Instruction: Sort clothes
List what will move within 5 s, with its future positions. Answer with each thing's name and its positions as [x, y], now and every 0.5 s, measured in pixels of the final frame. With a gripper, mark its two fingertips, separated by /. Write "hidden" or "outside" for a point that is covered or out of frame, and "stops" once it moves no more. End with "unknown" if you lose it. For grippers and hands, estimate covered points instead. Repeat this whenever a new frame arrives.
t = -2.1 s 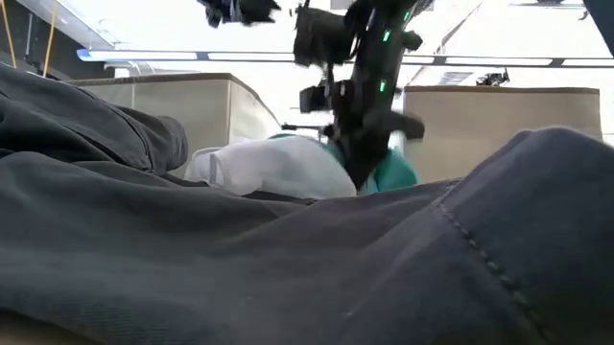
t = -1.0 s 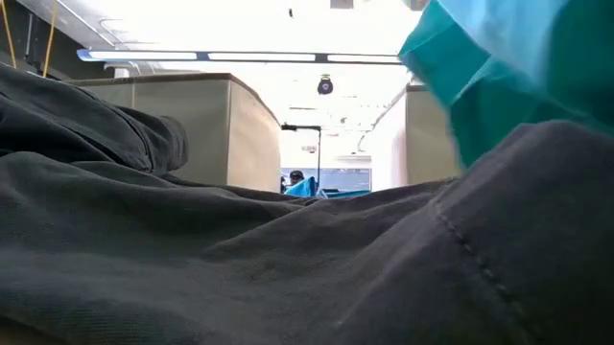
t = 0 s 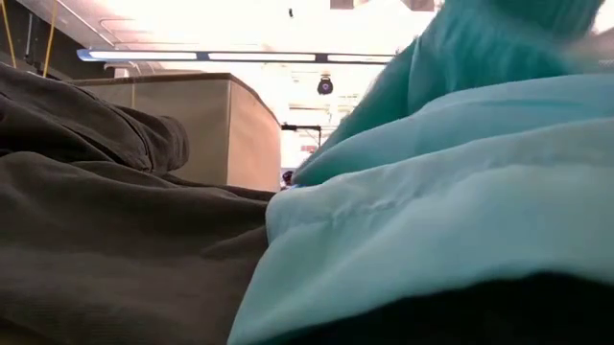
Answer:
mint green shorts: [451, 168] [454, 181] [459, 161] [449, 121] [433, 107] [422, 110] [420, 114] [416, 120] [377, 57] [254, 29] hidden
dark gray pants: [302, 230] [302, 230] [302, 230] [302, 213] [302, 205] [302, 208] [302, 209] [302, 223] [302, 230] stops
robot's left gripper: outside outside outside outside [372, 11]/outside [385, 65]/[390, 38] [381, 77]/[382, 59] [384, 72]/[384, 66] outside outside [211, 117]/[212, 118]
robot's right gripper: outside outside/[530, 154] [564, 215]/[559, 215] [456, 33]/[456, 33] [397, 38]/[397, 38] [375, 11]/[375, 11] [384, 5]/[383, 5] outside outside outside outside

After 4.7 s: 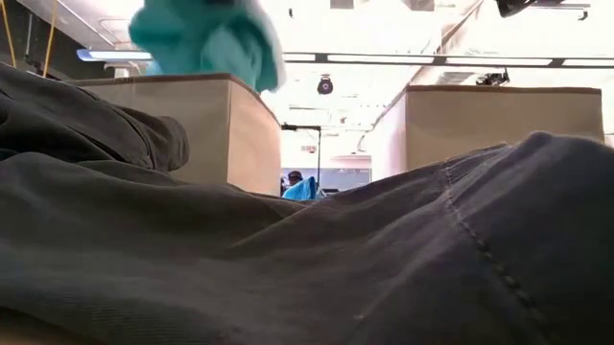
robot's left gripper: [230, 10]/[231, 10] [203, 163]/[204, 163] [199, 178]/[203, 178] [218, 102]/[229, 98] [247, 150]/[253, 149] [235, 172]/[238, 172] [215, 100]/[218, 99] [175, 195]/[178, 195] [186, 135]/[189, 134] [252, 49]/[254, 45] [294, 125]/[296, 125]
robot's right gripper: outside outside outside outside outside outside outside outside outside/[454, 0] outside outside

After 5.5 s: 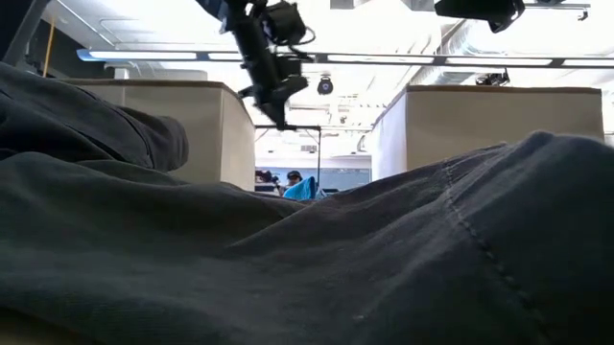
blue garment: [313, 198] [313, 198] [313, 198] [313, 198] hidden [313, 199] [313, 201] [312, 201] [304, 203] stops
robot's left gripper: [282, 130]/[282, 130] [327, 156]/[332, 155] [310, 182]/[327, 184] [329, 196]/[345, 197] [337, 200]/[345, 201] [321, 185]/[327, 186] [291, 211]/[298, 213] [290, 215]/[290, 215] [301, 218]/[301, 218] [334, 171]/[335, 171] [319, 188]/[328, 189]
robot's right gripper: outside/[438, 10] outside/[441, 21] [454, 0]/[441, 22] [454, 1]/[442, 24] [455, 6]/[443, 28] stops

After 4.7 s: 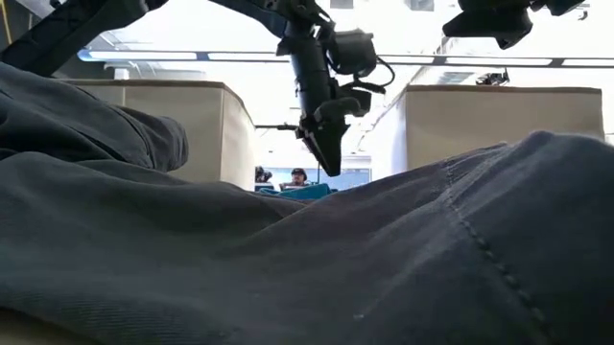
blue garment: [299, 202] [299, 204] [299, 204] [280, 115] [261, 25] [191, 59] hidden hidden hidden hidden hidden
robot's left gripper: [329, 172]/[332, 172] [306, 204]/[315, 208] [302, 220]/[302, 220] [330, 104]/[330, 104] outside [180, 80]/[180, 80] [181, 198]/[181, 198] [187, 118]/[196, 115] [181, 135]/[191, 135] [168, 157]/[175, 156] [167, 71]/[172, 63]
robot's right gripper: [459, 9]/[446, 31] [459, 8]/[446, 31] [459, 8]/[446, 31] [459, 9]/[446, 31] [459, 11]/[446, 33] [460, 14]/[447, 35] [460, 16]/[447, 37] [458, 17]/[446, 39] [457, 18]/[445, 39] [446, 26]/[438, 44] [428, 22]/[415, 42]

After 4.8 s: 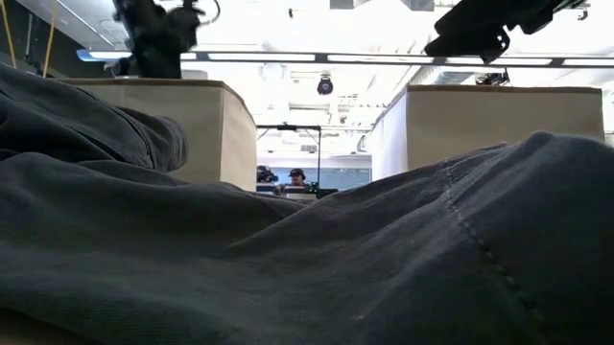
dark gray pants: [302, 230] [302, 230] [302, 230] [322, 210] [349, 204] [361, 205] [383, 208] [445, 138] [525, 55] [513, 43] [320, 164]
robot's left gripper: [172, 102]/[179, 98] [140, 33]/[142, 20] [44, 69]/[30, 57] [213, 185]/[211, 185] [329, 14]/[329, 13] [279, 15]/[279, 14] [252, 0]/outside outside outside outside outside
robot's right gripper: [438, 31]/[429, 50] [410, 17]/[399, 38] [410, 16]/[399, 38] [403, 62]/[388, 76] [397, 63]/[381, 79] [359, 206]/[345, 201] [344, 203]/[343, 202] outside outside outside outside

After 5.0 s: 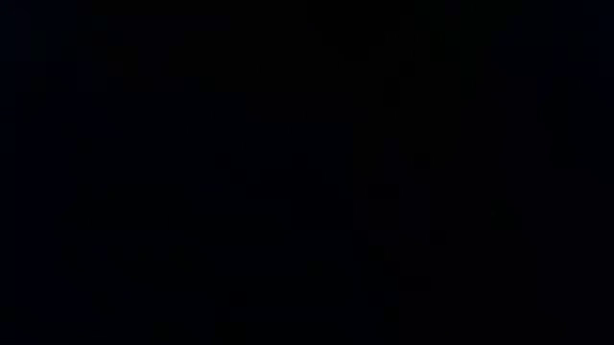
dark gray pants: [307, 172] [307, 172] [307, 172] [307, 178] [315, 182] [355, 140] [419, 28] [458, 46] [452, 124] hidden hidden
robot's left gripper: outside outside [237, 33]/[236, 31] [295, 98]/[295, 98] [262, 0]/outside outside outside outside outside outside outside
robot's right gripper: outside [459, 62]/[441, 72] outside [518, 216]/[428, 220] [396, 260]/[391, 258] [379, 6]/[379, 6] outside outside [474, 129]/[474, 129] [495, 172]/[500, 170] [418, 92]/[427, 96]

